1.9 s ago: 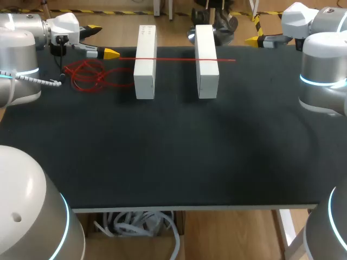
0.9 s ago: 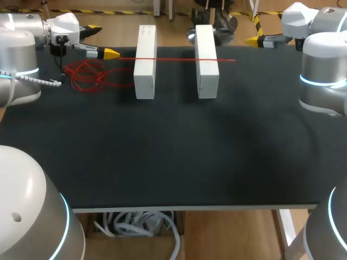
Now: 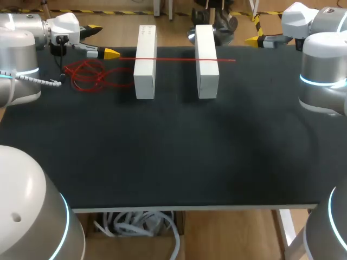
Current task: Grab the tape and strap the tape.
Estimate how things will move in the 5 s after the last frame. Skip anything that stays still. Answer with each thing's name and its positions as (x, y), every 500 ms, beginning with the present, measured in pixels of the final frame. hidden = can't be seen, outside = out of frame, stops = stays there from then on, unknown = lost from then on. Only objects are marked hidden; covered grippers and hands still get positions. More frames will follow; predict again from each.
robot's left gripper: (111, 40) (129, 38) (119, 36) (114, 39) (117, 47) (122, 52) (121, 56) (124, 57) (123, 58) (121, 59) (121, 56)

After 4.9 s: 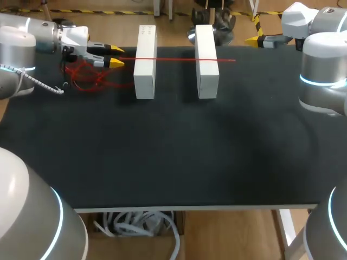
thin red strap: (177, 59) (178, 59) (178, 58) (178, 49) (177, 40) (177, 32) (180, 24) (183, 15) (189, 12) (188, 3) (187, 1)
robot's left gripper: (120, 57) (121, 57) (122, 57) (122, 47) (121, 35) (123, 25) (127, 18) (130, 17) (132, 14) (131, 6) (131, 4)

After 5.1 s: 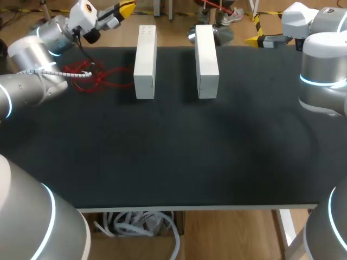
robot's right gripper: (263, 28) (263, 28) (263, 28) (263, 28) (268, 27) (268, 28) (266, 31) (265, 27) (267, 29) (265, 15) (265, 17)

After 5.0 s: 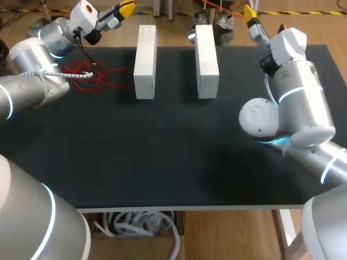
robot's right gripper: (265, 17) (264, 14) (264, 14) (259, 16) (253, 17) (252, 16) (247, 20) (254, 17) (246, 14) (249, 14) (250, 10)

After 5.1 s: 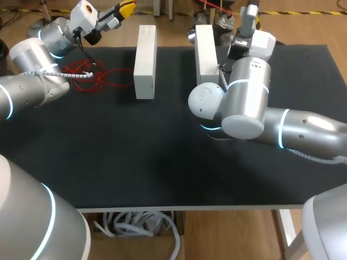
thin red strap: (188, 1) (188, 1) (188, 1) (188, 0) (190, 0) (191, 0) (192, 0) (193, 0) (194, 0) (195, 2) (196, 5)
robot's left gripper: (131, 4) (131, 4) (131, 4) (131, 4) (131, 4) (131, 4) (131, 4) (131, 4) (131, 4) (128, 2) outside
robot's right gripper: (249, 9) (240, 6) (240, 7) (240, 5) (239, 7) (239, 6) (239, 6) (238, 7) (236, 8) (236, 11) (237, 13)

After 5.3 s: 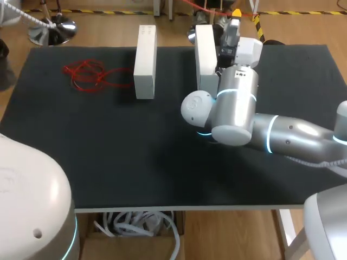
thin red strap: (196, 6) (195, 7) (194, 7) (192, 13) (192, 19) (191, 22) (190, 22) (189, 23) (188, 23) (189, 13) (190, 5)
robot's right gripper: (237, 14) (238, 16) (239, 16) (237, 17) (237, 18) (235, 18) (235, 18) (234, 20) (231, 14) outside outside

